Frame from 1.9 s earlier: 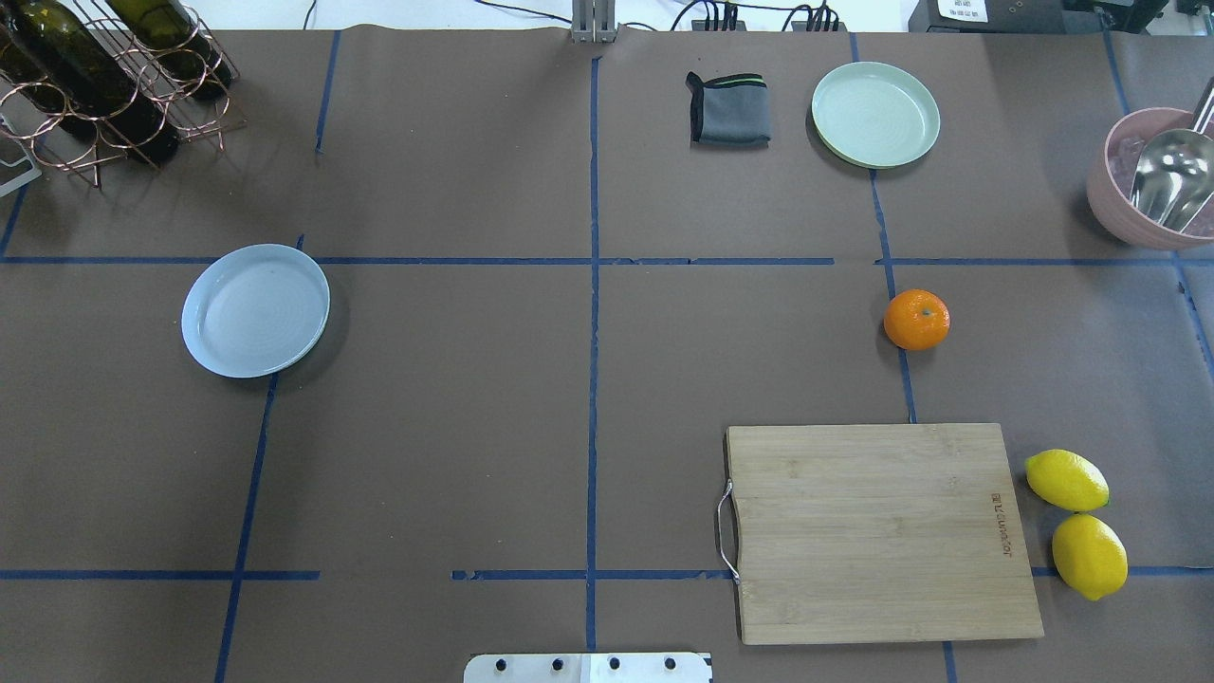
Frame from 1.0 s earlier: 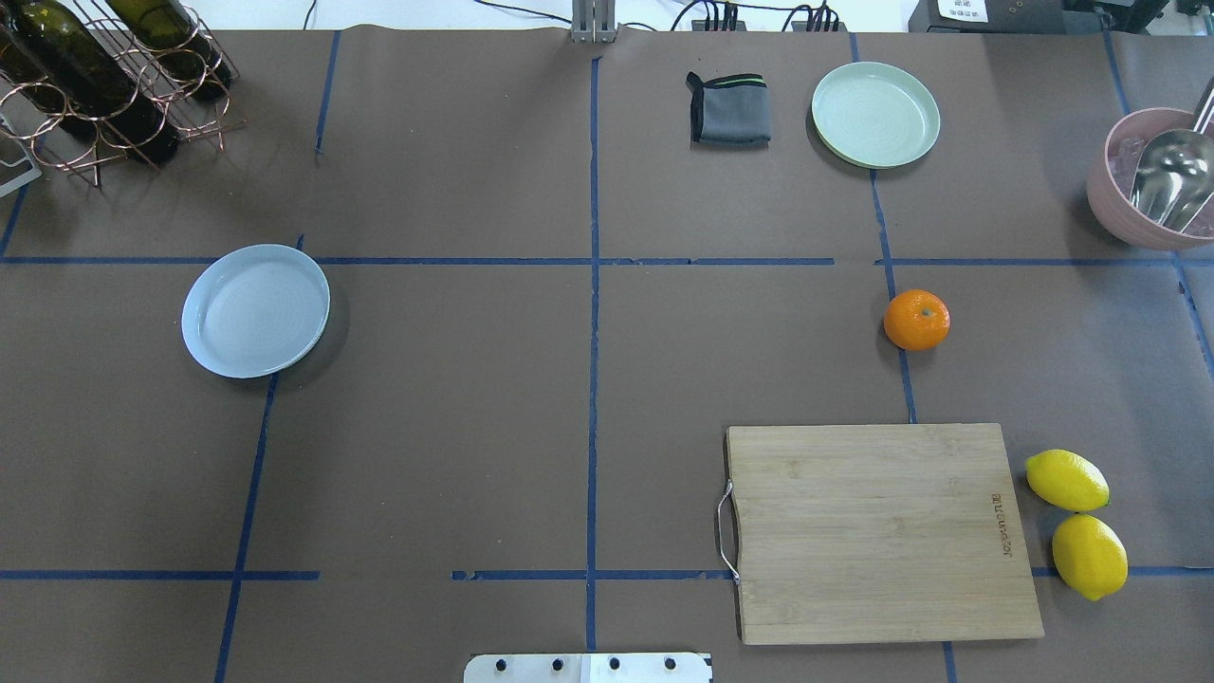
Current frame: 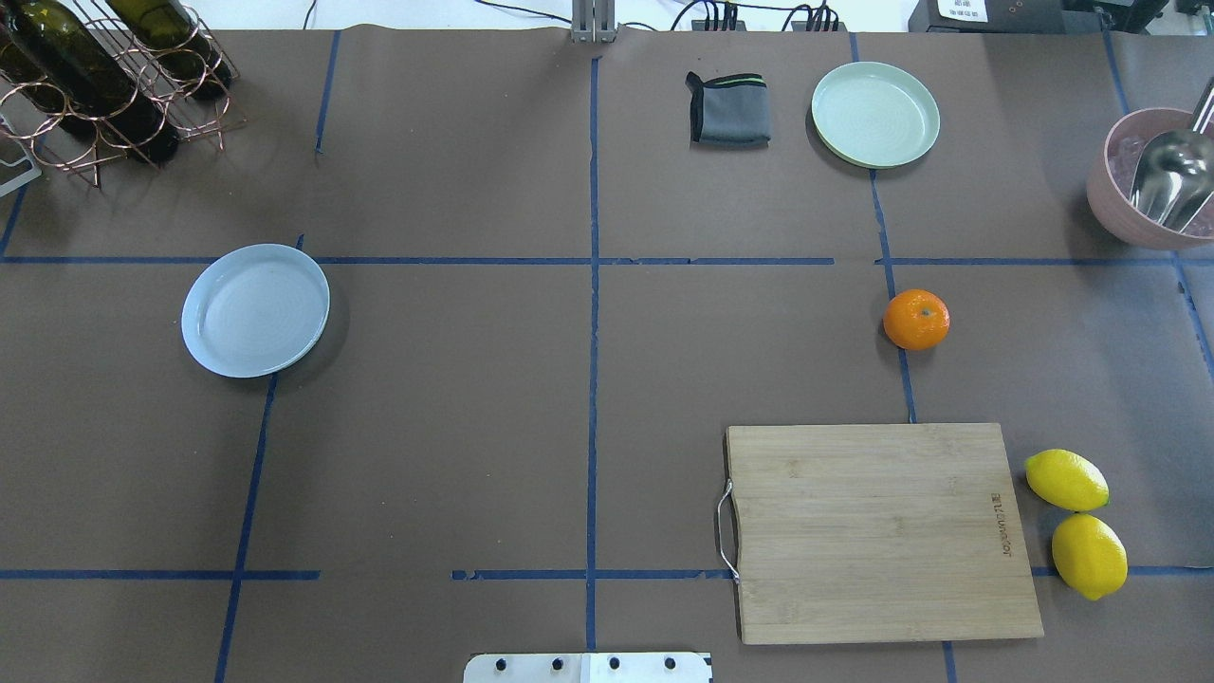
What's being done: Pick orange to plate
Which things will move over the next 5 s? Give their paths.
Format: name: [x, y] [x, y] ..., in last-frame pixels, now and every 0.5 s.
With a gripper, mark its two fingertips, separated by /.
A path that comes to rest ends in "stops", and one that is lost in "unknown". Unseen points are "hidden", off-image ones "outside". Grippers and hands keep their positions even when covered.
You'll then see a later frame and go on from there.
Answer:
light blue plate: [256, 311] [256, 311] [256, 311] [256, 311] [256, 311] [266, 302] [311, 280] [452, 266] [498, 286] [545, 305] [586, 323]
robot's left gripper: outside [13, 251]/[69, 253] [139, 270]/[180, 264] [169, 289]/[209, 285] [177, 299]/[212, 296] [194, 297]/[202, 296] [236, 272]/[238, 272] [391, 258]/[392, 258] [492, 295]/[494, 295] [517, 303]/[518, 303] [505, 306]/[529, 308]

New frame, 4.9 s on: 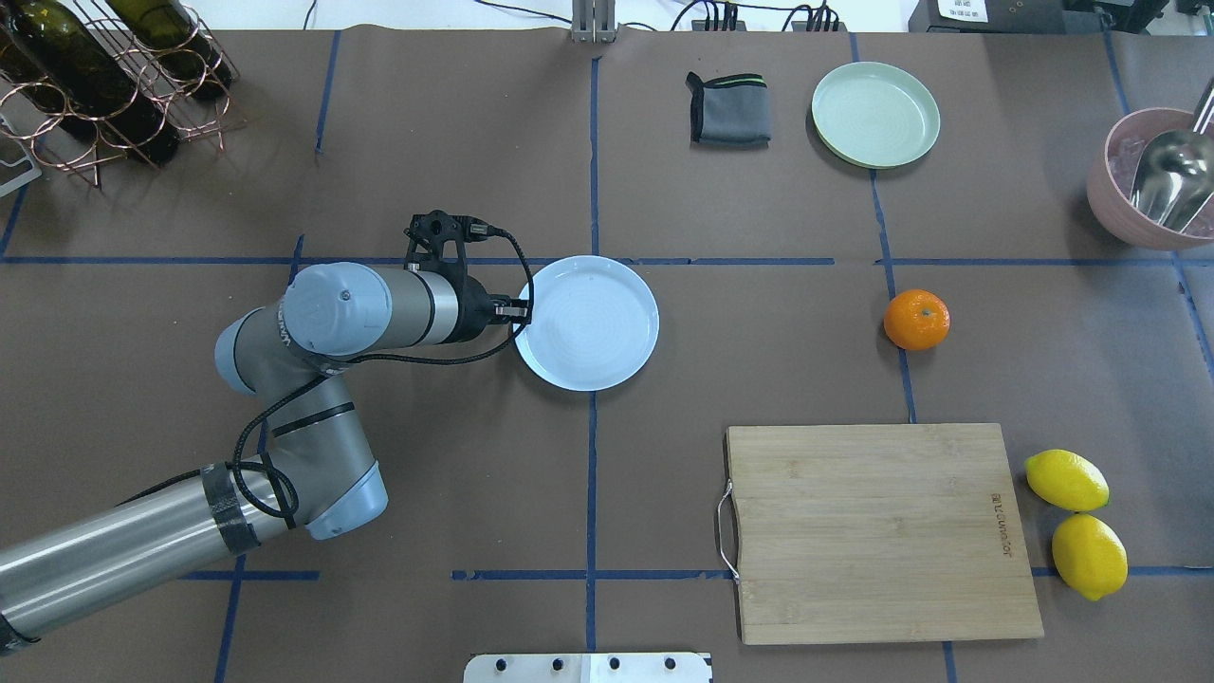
robot's left gripper: [507, 306]/[527, 308] [462, 282]/[520, 292] [255, 199]/[323, 224] outside/[6, 188] outside outside outside outside outside stops
robot's right gripper: outside outside outside [1190, 211]/outside [1077, 197]/[1137, 175] [959, 231]/[1024, 210] [885, 285]/[951, 265] [875, 298]/[938, 280] [883, 317]/[946, 298] [880, 329]/[942, 309] [860, 319]/[912, 303]

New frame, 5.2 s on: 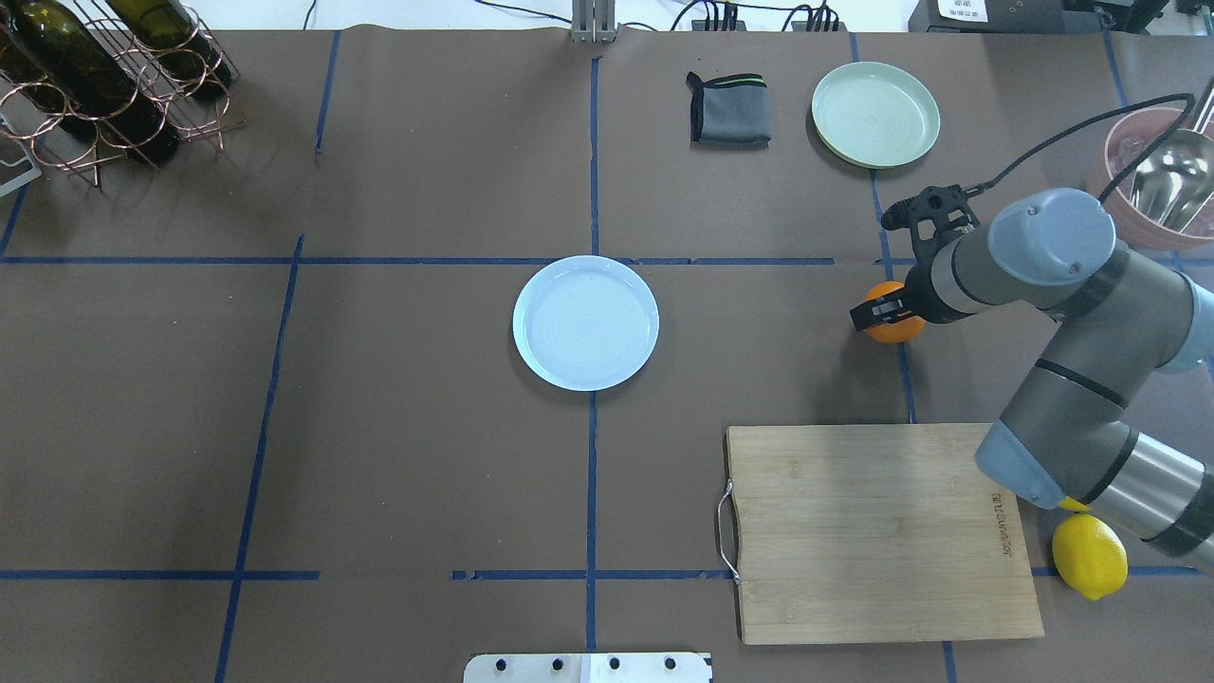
orange: [893, 311] [674, 295] [596, 309] [592, 323] stops
robot's right gripper: [808, 303]/[863, 291] [631, 292]/[691, 290] [557, 313]/[614, 314] [567, 321]/[622, 321] [560, 321]/[622, 321] [565, 278]/[636, 276] [721, 174]/[794, 159] [1047, 123]/[1116, 87] outside outside outside

